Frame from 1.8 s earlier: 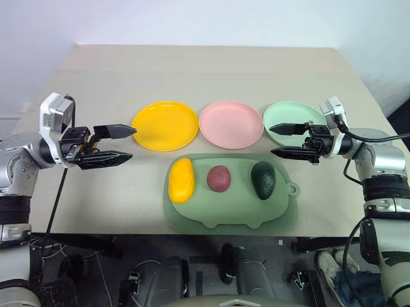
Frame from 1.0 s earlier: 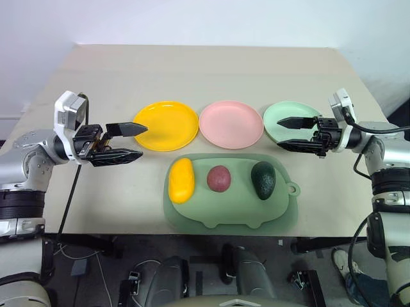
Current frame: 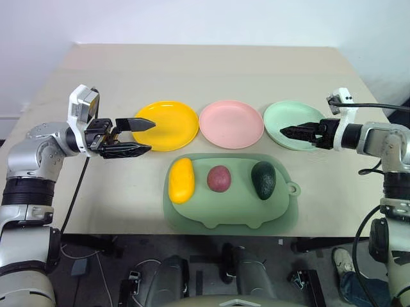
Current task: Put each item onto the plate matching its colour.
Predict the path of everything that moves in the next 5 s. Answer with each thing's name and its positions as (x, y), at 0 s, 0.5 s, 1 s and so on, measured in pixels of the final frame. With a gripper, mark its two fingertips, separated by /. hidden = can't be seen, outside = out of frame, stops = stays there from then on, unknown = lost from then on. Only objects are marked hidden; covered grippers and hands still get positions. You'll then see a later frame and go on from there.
dark green avocado: (263, 180) (263, 180) (263, 180) (263, 180) (264, 180) (275, 145) (292, 124) (296, 127) hidden (293, 127) (295, 127)
right gripper: (295, 126)/(280, 131) (274, 147)/(263, 149) (265, 161)/(256, 162) (261, 170)/(252, 171) (258, 174)/(250, 175) (267, 143)/(259, 142) (283, 125)/(277, 122) (279, 128)/(270, 125) (251, 128)/(241, 124) (236, 169)/(225, 171) (229, 173)/(218, 177)

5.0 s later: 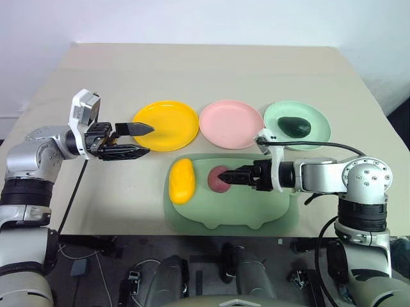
reddish purple passion fruit: (219, 178) (214, 179) (214, 179) (217, 169) (235, 138) (249, 122) (251, 119) (254, 121) stops
left gripper: (154, 129)/(151, 150) (154, 130)/(151, 150) (153, 131)/(150, 151) (152, 130)/(148, 151) (153, 129)/(149, 150) (153, 126)/(150, 147) (155, 121)/(155, 141) (158, 127)/(158, 145) (160, 147)/(165, 160) (166, 157)/(175, 163) (174, 163)/(182, 163)
right gripper: (229, 173)/(218, 177) (217, 178)/(206, 183) (213, 179)/(202, 183) (213, 170)/(205, 173) (231, 140)/(224, 140) (253, 118)/(243, 118) (277, 97)/(264, 103) (286, 116)/(278, 130) (279, 134)/(275, 150) (275, 134)/(269, 149) (277, 136)/(274, 154)

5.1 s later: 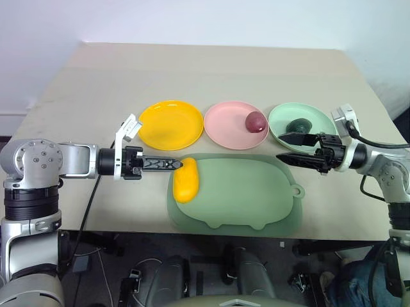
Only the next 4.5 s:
yellow mango: (185, 180) (188, 181) (189, 181) (193, 183) (192, 185) (168, 122) (162, 118) (160, 115) (163, 116) (164, 116)
left gripper: (175, 164)/(183, 164) (180, 172)/(189, 175) (187, 178)/(197, 181) (191, 178)/(202, 181) (192, 182)/(201, 184) (170, 125)/(177, 123) (162, 124)/(171, 120) (157, 118)/(170, 114) (156, 108)/(165, 115) (158, 133)/(155, 152)
right gripper: (278, 137)/(275, 156) (284, 140)/(285, 167) (284, 139)/(284, 167) (284, 139)/(283, 165) (283, 137)/(282, 164) (283, 136)/(282, 162) (282, 133)/(280, 159) (281, 131)/(278, 156) (273, 123)/(269, 145) (269, 119)/(265, 142)

